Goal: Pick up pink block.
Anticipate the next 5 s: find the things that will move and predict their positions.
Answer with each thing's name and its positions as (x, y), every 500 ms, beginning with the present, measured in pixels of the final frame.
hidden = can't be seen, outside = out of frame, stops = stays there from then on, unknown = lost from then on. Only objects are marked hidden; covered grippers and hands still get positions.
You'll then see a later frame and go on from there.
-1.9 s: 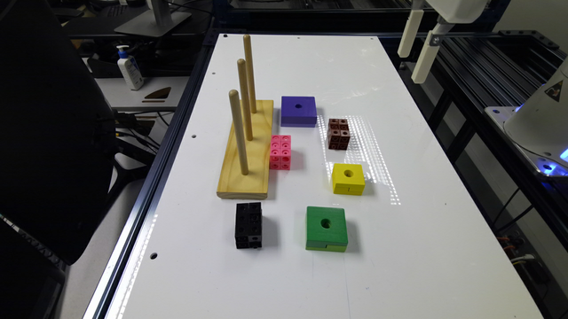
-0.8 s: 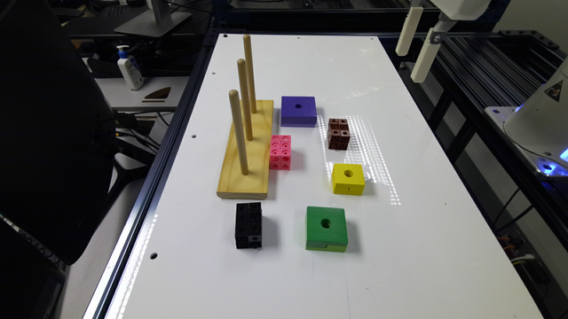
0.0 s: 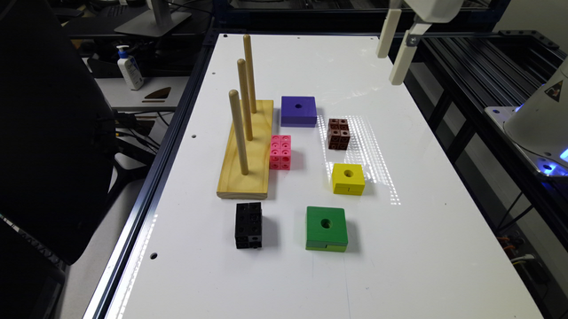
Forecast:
gripper: (381, 57) (375, 58) (366, 58) (345, 61) (335, 62) (315, 65) (303, 72) (299, 75) (293, 79) (289, 99) (286, 115)

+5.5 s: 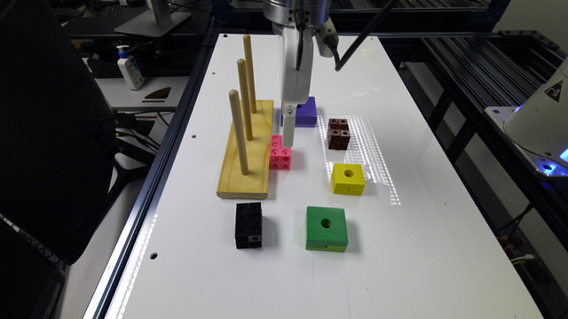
pink block: (280, 152) (280, 152) (280, 152) (280, 152) (280, 152) (280, 153) (280, 155) (280, 155) (280, 152) (280, 133) (280, 114)
gripper: (282, 115) (278, 128) (279, 133) (271, 136) (270, 143) (271, 144) (271, 147) (271, 147) (271, 146) (270, 130) (270, 106)

